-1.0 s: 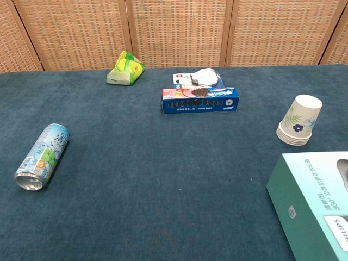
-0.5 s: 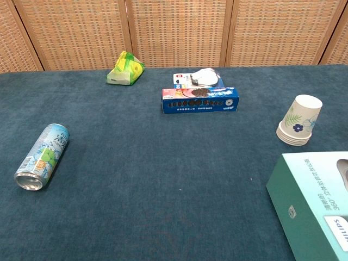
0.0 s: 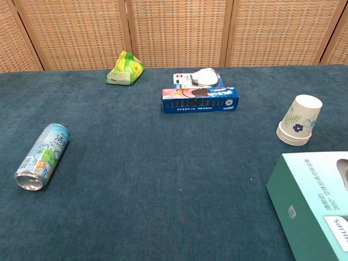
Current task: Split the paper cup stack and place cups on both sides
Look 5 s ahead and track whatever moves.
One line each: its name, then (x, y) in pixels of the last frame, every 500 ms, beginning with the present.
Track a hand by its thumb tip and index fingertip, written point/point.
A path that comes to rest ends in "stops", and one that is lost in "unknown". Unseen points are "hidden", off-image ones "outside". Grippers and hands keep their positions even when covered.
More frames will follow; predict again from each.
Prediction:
paper cup with blue flowers: (301, 117) (301, 117) (301, 117) (289, 114) (256, 82) (198, 64) (183, 64) (185, 62) (185, 60) (189, 60) (192, 60)
stack of floral paper cups: (299, 122) (299, 122) (299, 122) (287, 119) (252, 87) (193, 68) (178, 68) (179, 65) (179, 64) (182, 62) (185, 62)
left robot hand: outside outside outside outside outside (52, 73)/(57, 0) (104, 66)/(112, 21) (133, 68)/(139, 34) (146, 61)/(151, 39) (154, 55)/(157, 43) (156, 51)/(158, 45)
right robot hand: outside (316, 121)/(285, 84) (316, 124)/(291, 96) (298, 121)/(285, 96) (263, 87)/(261, 58) (204, 64)/(211, 50) (189, 63)/(198, 52) (189, 60)/(200, 51) (189, 59)/(200, 51) (193, 58)/(204, 50) (196, 58)/(208, 49)

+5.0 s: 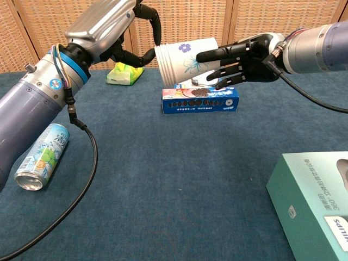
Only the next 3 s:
paper cup with blue flowers: (192, 60) (200, 58) (235, 64) (277, 92) (297, 112) (302, 121) (301, 121)
stack of floral paper cups: (185, 62) (183, 64) (118, 69) (70, 93) (68, 114) (80, 121) (81, 121)
left robot hand: (156, 51)/(158, 45) (154, 52)/(156, 46) (110, 41)/(114, 38) (69, 69)/(71, 66) (65, 95)/(76, 78) (43, 97)/(59, 43) (1, 77)/(8, 4)
right robot hand: (196, 58)/(208, 49) (203, 57)/(214, 48) (239, 63)/(248, 51) (283, 95)/(279, 74) (308, 116)/(287, 85) (331, 100)/(301, 60) (347, 68)/(331, 34)

